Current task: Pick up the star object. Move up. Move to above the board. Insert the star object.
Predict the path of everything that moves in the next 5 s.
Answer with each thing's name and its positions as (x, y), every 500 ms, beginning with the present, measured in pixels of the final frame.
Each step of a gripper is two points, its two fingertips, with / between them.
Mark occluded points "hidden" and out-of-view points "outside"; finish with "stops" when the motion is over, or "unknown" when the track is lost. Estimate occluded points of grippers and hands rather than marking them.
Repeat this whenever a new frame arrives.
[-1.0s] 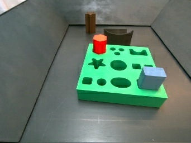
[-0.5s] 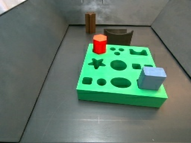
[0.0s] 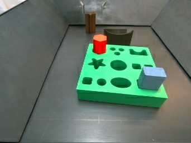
brown star peg: (90, 23) (90, 23) (89, 23) (88, 23) (88, 16) (88, 7) (89, 0) hidden hidden hidden hidden
gripper: (101, 14)/(85, 14) (95, 19)/(86, 19) (94, 19)/(87, 19) (93, 19)/(86, 19) (93, 12)/(86, 12) (94, 2)/(86, 3) outside outside outside outside outside

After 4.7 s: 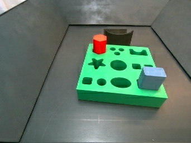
brown star peg: hidden hidden hidden (93, 5) (94, 12) (97, 24) (100, 35) (99, 45) (98, 51) (98, 56) (98, 61)
green shape board: (120, 74) (120, 74) (120, 74) (120, 74) (120, 74) (120, 74) (120, 74) (120, 74) (120, 75) (121, 76) (121, 78)
blue rectangular block: (152, 79) (152, 79) (152, 79) (152, 79) (152, 79) (152, 79) (152, 79) (152, 79) (152, 79) (153, 81) (153, 84)
gripper: outside outside outside outside (107, 3)/(90, 3) (111, 22)/(97, 20) (110, 32)/(97, 30) (108, 40)/(96, 38) (107, 45)/(95, 43) (107, 53)/(95, 51) (106, 62)/(95, 59)

